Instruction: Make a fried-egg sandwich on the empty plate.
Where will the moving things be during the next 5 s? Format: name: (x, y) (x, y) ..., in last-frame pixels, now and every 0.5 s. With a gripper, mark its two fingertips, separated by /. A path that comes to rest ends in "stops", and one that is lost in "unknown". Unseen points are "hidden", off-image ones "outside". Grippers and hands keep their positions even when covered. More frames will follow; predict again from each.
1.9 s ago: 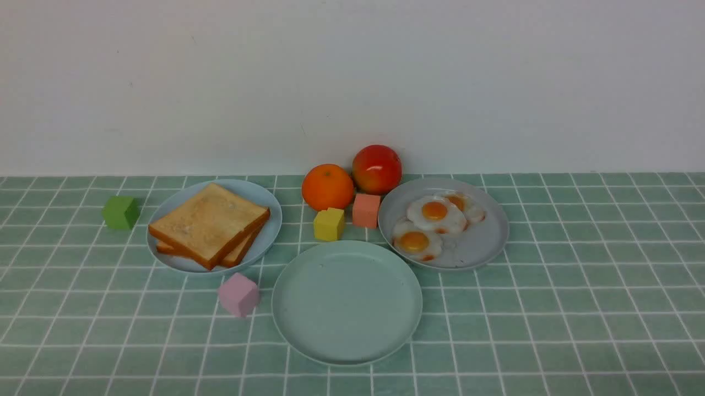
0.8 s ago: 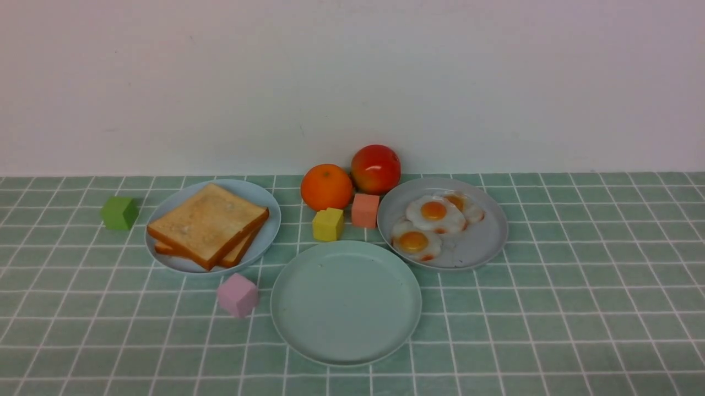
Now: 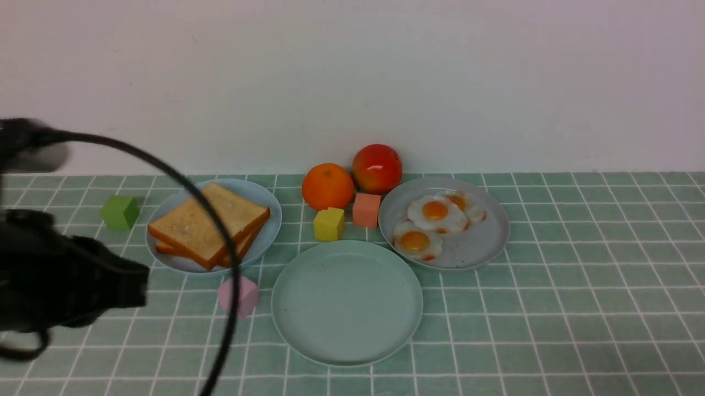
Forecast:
toast slice: (209, 224) (209, 224) (209, 224) (209, 224) (239, 201) (314, 247) (350, 296) (350, 305) stops
robot's left gripper: (135, 278)/(139, 279) (223, 254)/(223, 254) (209, 222)/(228, 229) (219, 231)/(241, 244) (238, 217)/(240, 218) (349, 277)/(350, 278) (365, 306)/(367, 310) (357, 268)/(387, 310) (296, 137)/(296, 137) (173, 240)/(173, 240) (173, 242)/(173, 242)
robot's right gripper: outside outside outside outside outside outside outside (703, 300)/outside (554, 245)/(570, 246) (458, 221)/(479, 233) (450, 215)/(468, 230)

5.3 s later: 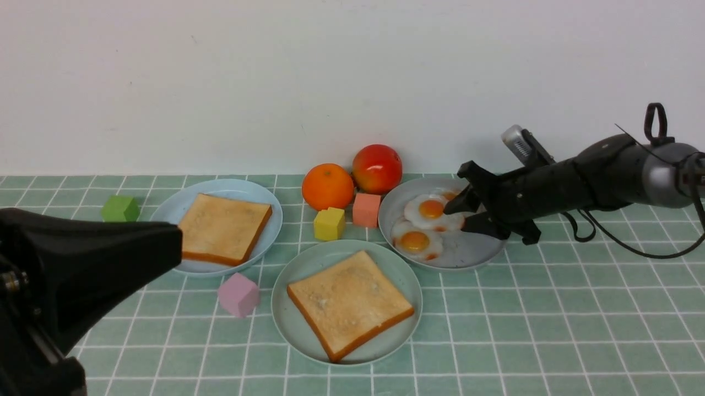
fried egg: (434, 212) (435, 209) (438, 206) (411, 200) (334, 285) (344, 301) (348, 307) stops
robot's left gripper: (173, 243)/(173, 243) (175, 245)/(175, 245) (176, 245)/(176, 245) (165, 255)/(165, 255) (164, 257)/(164, 258) (164, 259)/(164, 259) (184, 289)/(184, 289) (216, 257)/(216, 257) (239, 223)/(242, 224) (232, 236)/(258, 243) (241, 243)/(249, 245)
robot's right gripper: (447, 209)/(464, 226) (451, 214)/(459, 221) (463, 195)/(466, 197) (433, 193)/(437, 195) (358, 266)/(362, 268) (370, 282)/(381, 286) (430, 238)/(456, 241) (589, 179)/(591, 179) (629, 232)/(630, 231) (630, 225)/(631, 223) (631, 226)/(633, 224)

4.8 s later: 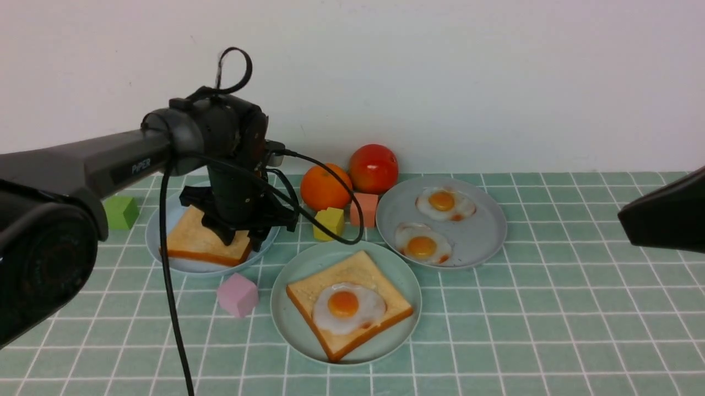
toast slice: (217, 230) (214, 215) (279, 250) (345, 286) (348, 291) (350, 291) (352, 286) stops
robot's left gripper: (232, 241)/(257, 247) (238, 211)/(243, 212) (315, 245)/(319, 249) (350, 300)/(352, 304) (355, 311)/(357, 314) (352, 310)/(360, 322) (338, 288)/(361, 318) (282, 176)/(282, 176) (154, 347)/(154, 347) (170, 394)/(170, 394) outside
robot's right gripper: (630, 224)/(632, 223) (666, 221)/(668, 219) outside outside outside outside outside outside outside outside outside

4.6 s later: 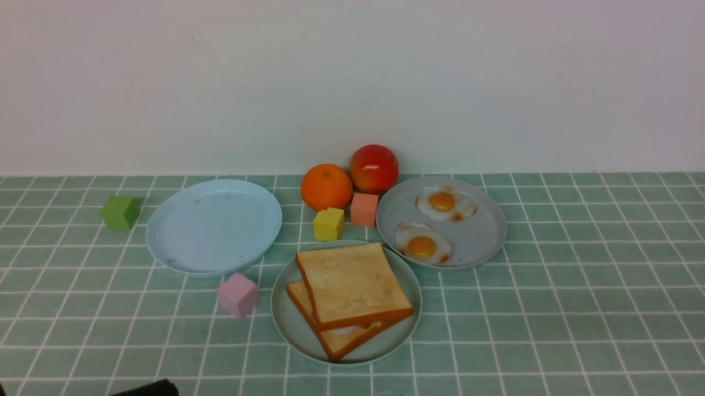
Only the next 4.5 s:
robot's left gripper: outside outside outside outside (121, 355)/(121, 356) outside stops

